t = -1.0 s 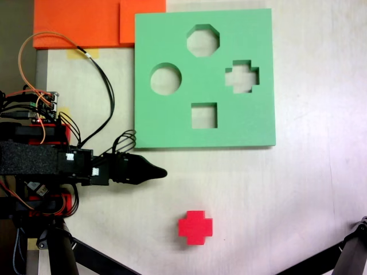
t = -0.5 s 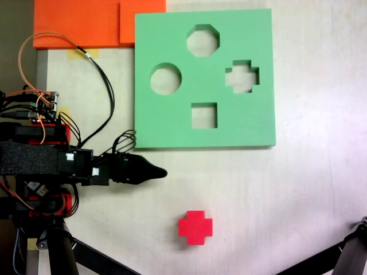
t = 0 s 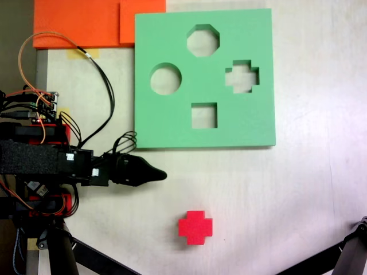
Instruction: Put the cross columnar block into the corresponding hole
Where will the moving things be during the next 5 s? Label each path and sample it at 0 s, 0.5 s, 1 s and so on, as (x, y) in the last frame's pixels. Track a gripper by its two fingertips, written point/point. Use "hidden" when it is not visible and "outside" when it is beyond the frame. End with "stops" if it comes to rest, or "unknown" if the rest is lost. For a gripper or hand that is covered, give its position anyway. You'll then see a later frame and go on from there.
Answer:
red cross-shaped block: (196, 227) (196, 227) (196, 227) (196, 227) (196, 227) (196, 227) (196, 227) (194, 221) (189, 199) (186, 154) (224, 95)
black robot gripper: (166, 175)/(167, 176) (151, 180)/(151, 210) (139, 181)/(138, 213) (153, 196)/(149, 243) (181, 207)/(179, 256) (194, 211)/(192, 258) (196, 212)/(194, 253) (194, 206)/(192, 239) (184, 180)/(182, 217) (182, 135)/(180, 172) (218, 77)/(218, 114)

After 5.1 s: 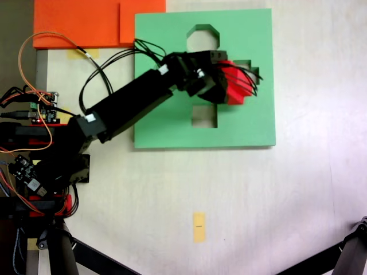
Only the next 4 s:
red cross-shaped block: (234, 82) (241, 71) stops
black robot gripper: (227, 65)/(228, 102) (235, 54)/(236, 90) (237, 55)/(239, 90) (240, 56)/(241, 90) (235, 56)/(238, 99) (202, 73)/(211, 122) (179, 104)/(189, 143) (173, 134)/(179, 156) (167, 165)/(169, 169)

